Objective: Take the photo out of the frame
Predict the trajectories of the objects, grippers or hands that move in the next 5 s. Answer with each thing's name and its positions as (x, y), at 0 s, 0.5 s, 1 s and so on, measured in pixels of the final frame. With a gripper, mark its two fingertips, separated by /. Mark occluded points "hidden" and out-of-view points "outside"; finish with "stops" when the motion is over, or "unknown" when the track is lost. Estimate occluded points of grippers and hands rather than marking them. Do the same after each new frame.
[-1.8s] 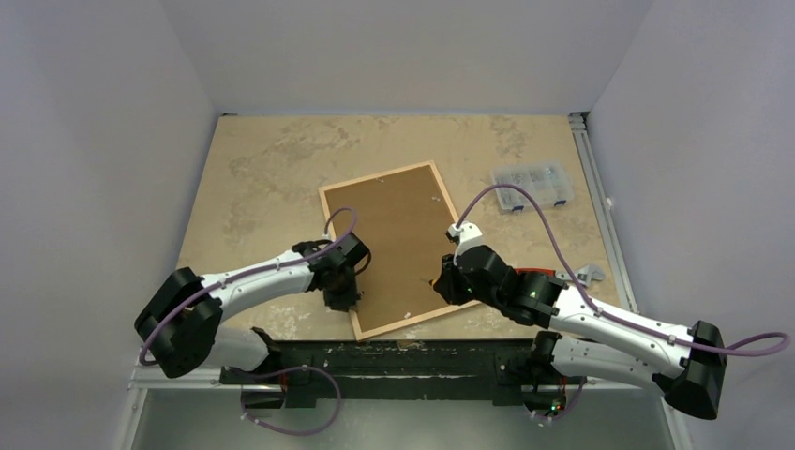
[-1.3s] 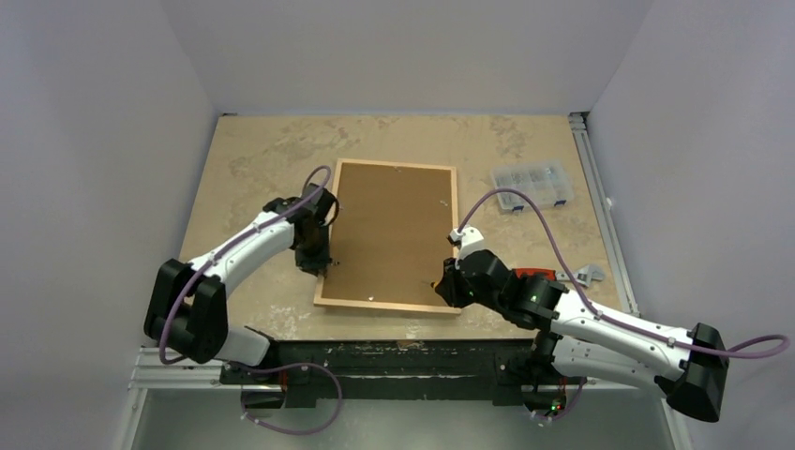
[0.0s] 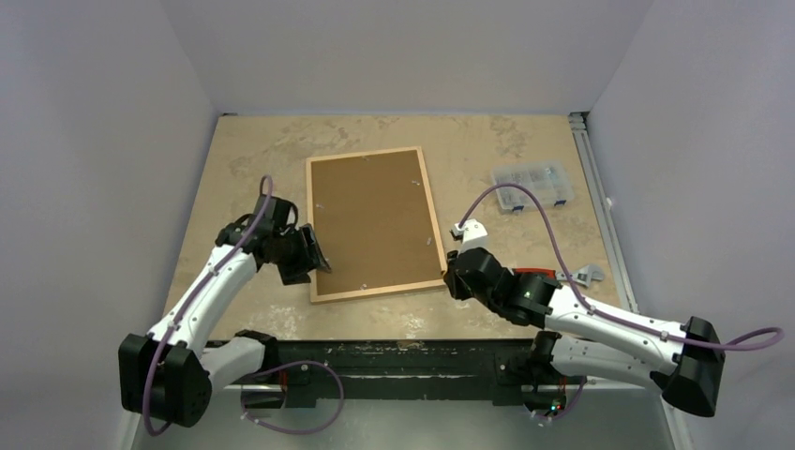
robot's left gripper: (312, 279)/(329, 270) (329, 289)/(346, 279) (330, 290)/(347, 281) (331, 292)/(347, 283) (331, 277)/(348, 268) (336, 291)/(353, 283) (339, 289)/(355, 281) (338, 287)/(354, 279) (342, 300)/(357, 285) (350, 309)/(359, 287) (348, 306)/(354, 287)
robot's right gripper: (447, 276)/(453, 275) (441, 253)/(446, 252) (437, 249)/(442, 247) (431, 247)/(436, 245) (431, 203)/(436, 202) (425, 183)/(430, 182) (422, 182)/(427, 181) (422, 184)/(427, 184) (426, 176)/(431, 176) (427, 220)/(432, 219) (437, 224)/(442, 223)

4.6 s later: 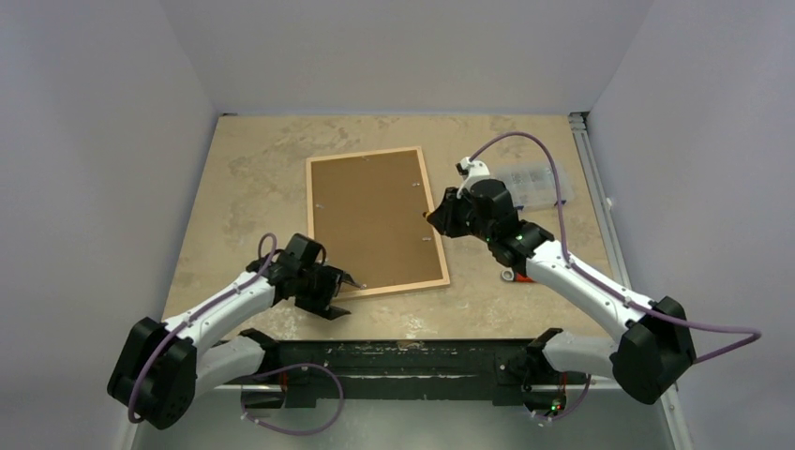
wooden picture frame: (371, 221) (386, 230) (400, 238) (397, 245) (394, 252) stops
orange screwdriver: (436, 219) (439, 225) (442, 232) (406, 249) (361, 268) (337, 275) (332, 275) hidden hidden hidden hidden
robot's left gripper: (350, 310)/(358, 287) (348, 305)/(353, 289) (339, 290)/(341, 287) (312, 267)/(315, 265) (306, 268)/(309, 266) (302, 269)/(307, 266) stops
robot's right gripper: (431, 218)/(436, 217) (437, 225)/(442, 224) (437, 231)/(442, 231) (410, 259)/(415, 257) (358, 279)/(362, 275) (337, 280)/(341, 276) (333, 284)/(337, 280) (328, 280)/(332, 276) stops

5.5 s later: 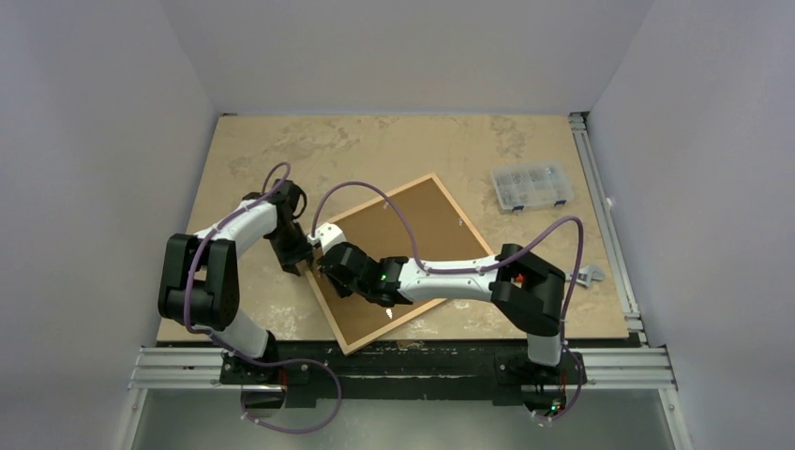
wooden picture frame: (393, 255) (393, 255) (393, 255) (393, 255) (392, 251) (388, 240) (382, 226) (378, 223) (376, 226) (376, 232) (376, 239)
robot's left gripper: (300, 274)/(310, 269) (292, 251)/(318, 238) (354, 290)/(378, 289) (393, 336)/(421, 321) (378, 345)/(404, 319) (358, 315)/(379, 286) (319, 292)/(334, 264) (315, 284)/(321, 274) (307, 283)/(313, 274) (298, 289)/(304, 281) (298, 289)/(304, 282)
robot's right gripper: (333, 278)/(337, 274) (359, 241)/(364, 237) (428, 255)/(433, 253) (467, 254)/(473, 253) (467, 260)/(473, 259) (468, 263)/(474, 263) (468, 266)/(474, 265) (467, 267)/(473, 266) (458, 261)/(463, 260) (451, 244)/(456, 243) (454, 253)/(460, 252)

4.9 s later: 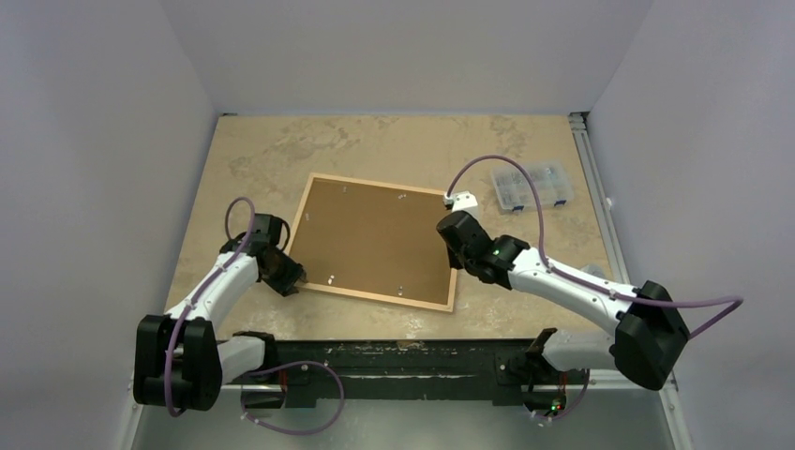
robot's left gripper: (298, 289)/(304, 282) (298, 289)/(304, 282) (299, 289)/(304, 282) (299, 289)/(304, 282) (299, 289)/(304, 282) (299, 292)/(308, 280) (290, 271)/(311, 251) (313, 225)/(332, 216) stops
robot's right gripper: (454, 251)/(460, 250) (455, 256)/(461, 255) (453, 254)/(458, 252) (448, 253)/(453, 250) (437, 257)/(442, 254) (457, 250)/(463, 248) (507, 240)/(513, 241) (529, 237)/(534, 239) (545, 244)/(550, 246) (529, 246)/(539, 250) (524, 245)/(537, 250)

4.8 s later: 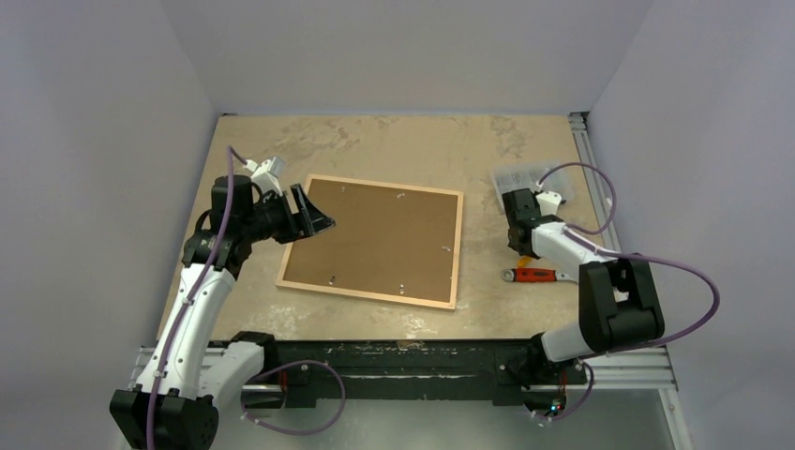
robot's left gripper: (314, 226)/(333, 221) (318, 227)/(337, 223) (351, 251)/(374, 259) (363, 270)/(389, 285) (334, 272)/(368, 275) (299, 285)/(333, 272) (314, 297)/(345, 279) (332, 316)/(353, 285) (345, 305)/(356, 274) (346, 289)/(350, 276) (341, 281)/(344, 273)
robot's right gripper: (525, 246)/(535, 250) (492, 230)/(516, 235) (444, 272)/(462, 271) (446, 279)/(463, 277) (419, 294)/(438, 282) (407, 310)/(418, 294) (410, 303)/(414, 296) (400, 305)/(403, 299) (393, 303)/(396, 297) (390, 302)/(392, 297) (382, 298)/(391, 284)

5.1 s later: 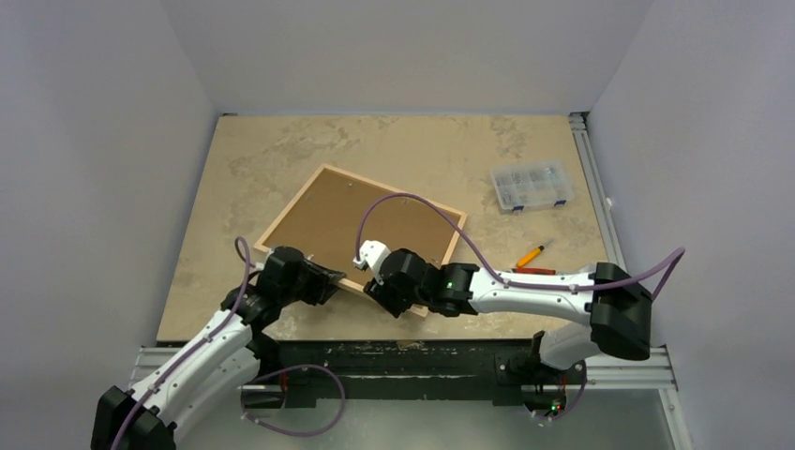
wooden picture frame: (363, 237) (342, 245) (328, 252) (314, 252) (313, 251) (313, 249) (313, 237) (310, 218) (310, 193) (311, 172) (311, 168)
robot's left gripper: (340, 282)/(343, 274) (309, 277)/(312, 268) (285, 281)/(289, 273) (265, 266)/(270, 258) (264, 262)/(270, 254) (264, 259)/(270, 251) (246, 255)/(265, 234) (226, 239)/(245, 220) (223, 240)/(243, 221) (211, 244)/(231, 225) (208, 248)/(229, 229)
robot's right gripper: (382, 299)/(393, 282) (408, 251)/(436, 231) (434, 267)/(462, 251) (395, 324)/(410, 290) (359, 315)/(374, 286) (351, 303)/(358, 290) (354, 285)/(360, 274) (360, 267)/(365, 256) (359, 230)/(366, 221) (351, 194)/(358, 189) (339, 196)/(343, 197)

